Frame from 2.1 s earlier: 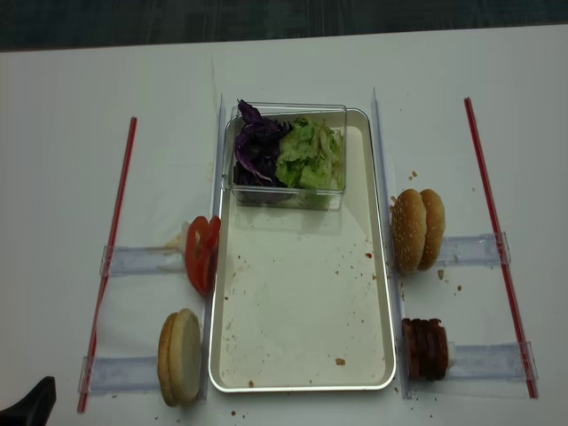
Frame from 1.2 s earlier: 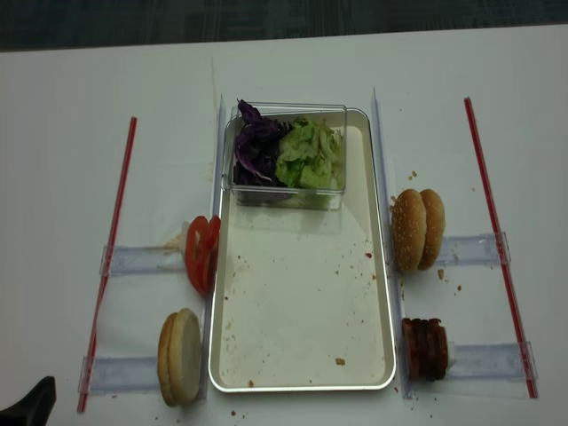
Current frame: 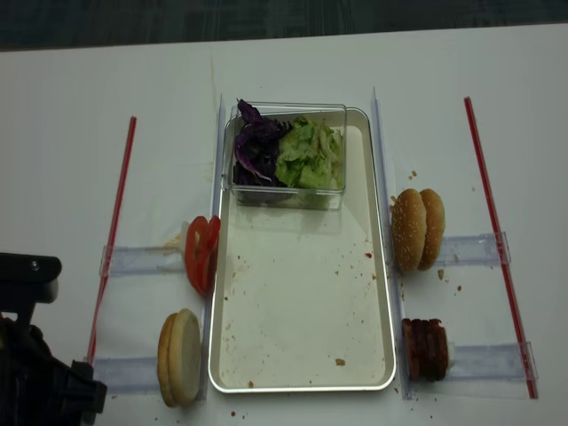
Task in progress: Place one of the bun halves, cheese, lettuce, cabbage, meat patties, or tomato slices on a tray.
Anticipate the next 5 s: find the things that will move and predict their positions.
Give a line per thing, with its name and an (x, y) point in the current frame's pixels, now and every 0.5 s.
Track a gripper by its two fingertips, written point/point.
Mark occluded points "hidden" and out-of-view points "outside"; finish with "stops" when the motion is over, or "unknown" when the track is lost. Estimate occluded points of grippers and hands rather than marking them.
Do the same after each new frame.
black robot gripper: (90, 418)/(45, 421) (94, 350)/(48, 350) (109, 324)/(59, 322) (170, 327)/(126, 325) (203, 346)/(164, 344) (215, 345)/(175, 345) (219, 347)/(178, 347) (220, 349)/(179, 349) (214, 350)/(177, 350) (212, 351)/(177, 351) (212, 359)/(178, 359)

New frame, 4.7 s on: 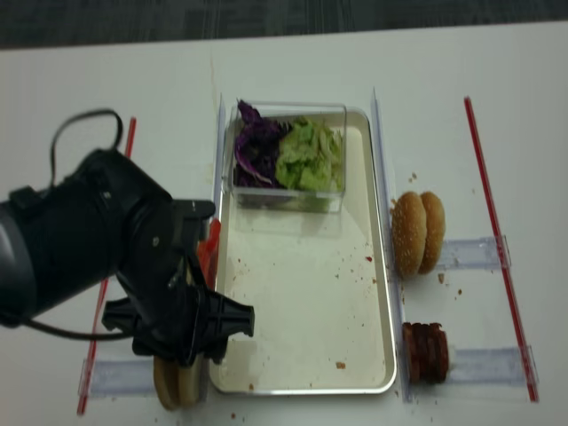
plain bottom bun half: (188, 361) (187, 359) (189, 359) (188, 356) (190, 349) (193, 342) (192, 333) (187, 320) (175, 312) (135, 296) (137, 274)
black robot gripper: (216, 360)/(178, 360) (210, 359)/(178, 359) (200, 359)/(179, 358) (196, 356)/(179, 355) (195, 349)/(178, 348) (195, 342)/(176, 341) (191, 334)/(173, 332) (183, 325)/(165, 323) (167, 320)/(150, 318) (131, 303)/(113, 302) (133, 279)/(116, 280)

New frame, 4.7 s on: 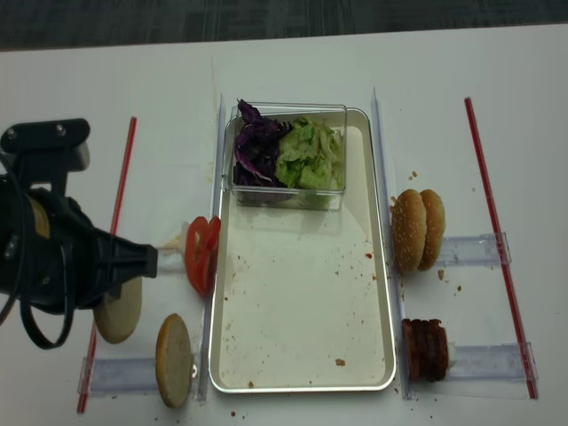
plain bottom bun half: (118, 289) (152, 261) (185, 233) (221, 217) (260, 217) (294, 220) (292, 249) (296, 266) (305, 279) (315, 296) (315, 296)
black robot gripper: (115, 296)/(98, 296) (147, 267)/(131, 267) (180, 238)/(163, 239) (216, 220)/(199, 222) (254, 215)/(238, 219) (288, 214)/(272, 221) (288, 243)/(271, 247) (292, 258)/(275, 262) (301, 267)/(281, 272) (315, 262)/(277, 273) (318, 246)/(274, 259)

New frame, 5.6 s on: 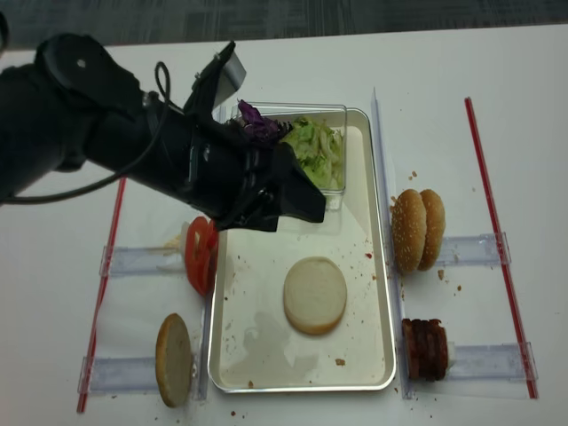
black robot gripper: (323, 211)/(276, 223) (314, 210)/(266, 220) (231, 256)/(186, 249) (184, 266)/(134, 253) (106, 232)/(43, 243) (85, 249)/(17, 260) (58, 342)/(4, 348) (47, 362)/(0, 375) (43, 366)/(12, 375) (39, 371)/(23, 374) (36, 374)/(31, 374)

